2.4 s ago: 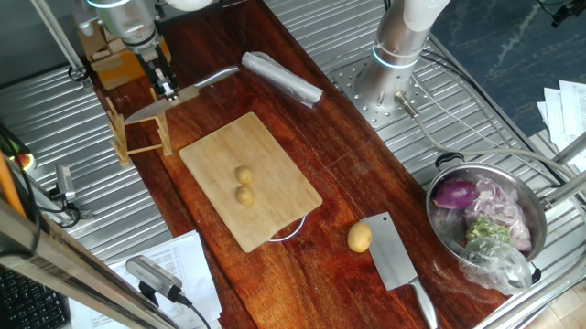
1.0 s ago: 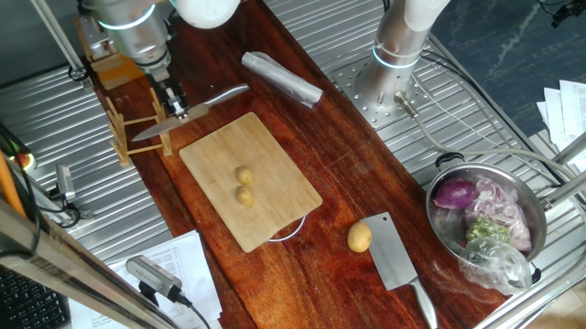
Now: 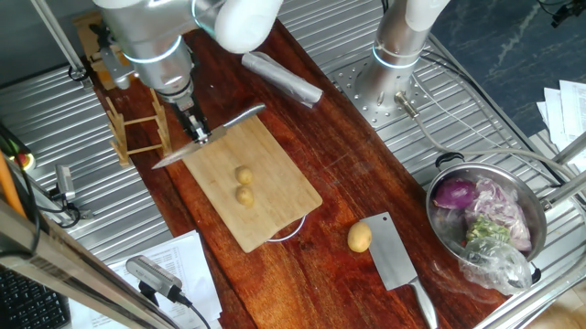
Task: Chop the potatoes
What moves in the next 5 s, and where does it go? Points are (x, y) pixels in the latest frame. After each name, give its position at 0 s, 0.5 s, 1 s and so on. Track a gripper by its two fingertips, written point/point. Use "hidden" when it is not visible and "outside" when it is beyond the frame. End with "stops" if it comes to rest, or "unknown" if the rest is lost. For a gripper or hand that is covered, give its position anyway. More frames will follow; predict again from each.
slim steel kitchen knife: (209, 137) (217, 147) (228, 156) (233, 160) (237, 162) (243, 161) (246, 162) (249, 163) stops
gripper: (203, 143)/(203, 143) (206, 146)/(206, 146) (223, 164)/(223, 164) (225, 166)/(225, 166) (230, 169)/(230, 169) (237, 169)/(237, 169) (237, 169)/(237, 169) (240, 171)/(240, 170) (243, 169)/(243, 169) stops

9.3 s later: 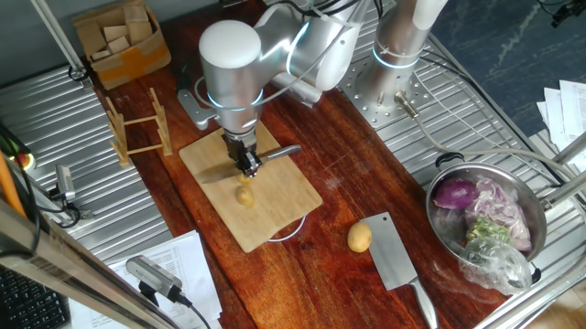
gripper: (244, 173)/(242, 169) (252, 171)/(243, 159) (248, 167)/(245, 163) (245, 165)/(244, 165) (245, 162)/(245, 162) (240, 166)/(240, 166) (238, 168)/(238, 168) (238, 168)/(238, 168) (239, 167)/(239, 167) stops

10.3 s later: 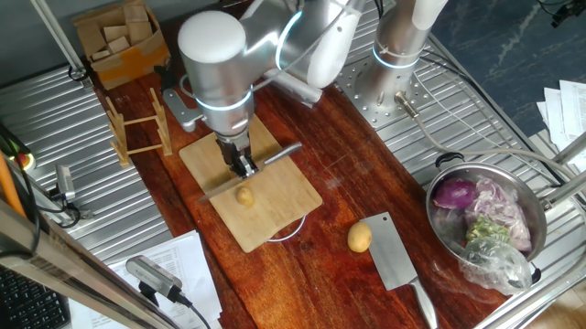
slim steel kitchen knife: (250, 173) (253, 184) stops
gripper: (240, 175)/(240, 175) (245, 186)/(245, 186) stops

